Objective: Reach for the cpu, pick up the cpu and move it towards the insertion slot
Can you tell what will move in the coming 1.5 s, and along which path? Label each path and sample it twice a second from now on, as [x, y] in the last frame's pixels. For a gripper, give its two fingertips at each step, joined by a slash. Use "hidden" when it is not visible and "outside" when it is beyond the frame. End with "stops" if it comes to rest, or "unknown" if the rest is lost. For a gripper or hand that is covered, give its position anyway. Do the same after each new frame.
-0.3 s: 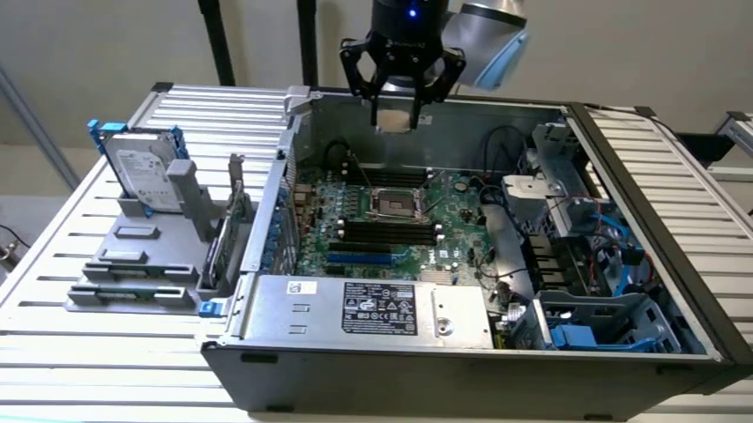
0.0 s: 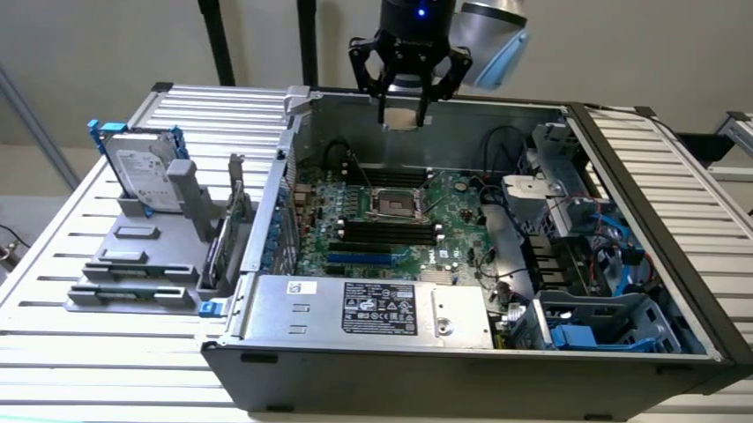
silver CPU chip: [400, 119] [410, 119] [415, 120] [416, 121]
gripper: [415, 124]/[381, 121] [428, 122]/[394, 120] [432, 125]/[399, 123] [433, 126]/[400, 124]

